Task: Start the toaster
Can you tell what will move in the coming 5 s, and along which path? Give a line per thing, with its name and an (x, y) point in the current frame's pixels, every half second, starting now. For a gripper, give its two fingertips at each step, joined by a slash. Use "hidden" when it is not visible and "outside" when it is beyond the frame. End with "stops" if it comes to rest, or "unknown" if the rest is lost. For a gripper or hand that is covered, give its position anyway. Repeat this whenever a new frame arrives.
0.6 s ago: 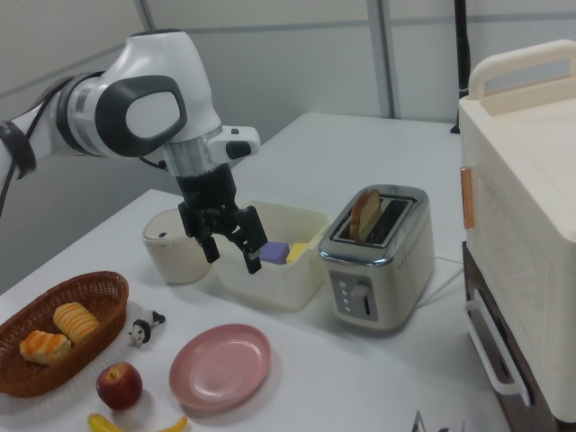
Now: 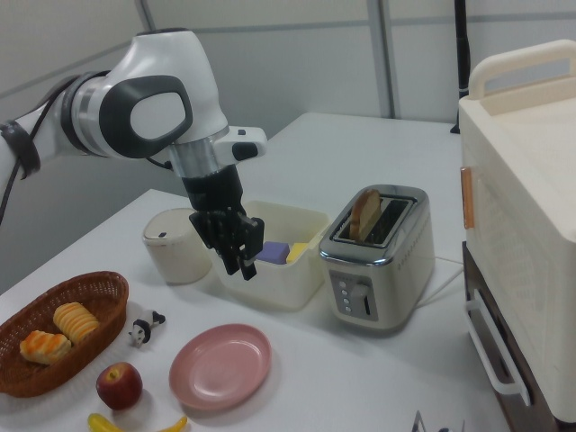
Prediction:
slice of bread: (365, 218) (365, 218) (365, 218) (365, 218) (365, 224) (365, 232) (364, 234) (364, 232) (364, 230) (365, 224) (365, 218)
gripper: (254, 276)/(236, 271) (256, 270)/(256, 270) (326, 280)/(326, 280) (362, 285)/(362, 285) (369, 303)/(369, 303) (376, 328)/(375, 328) (377, 327)/(377, 327) (377, 328)/(377, 328) (377, 320)/(377, 320) (354, 276)/(354, 276) (298, 266)/(297, 266)

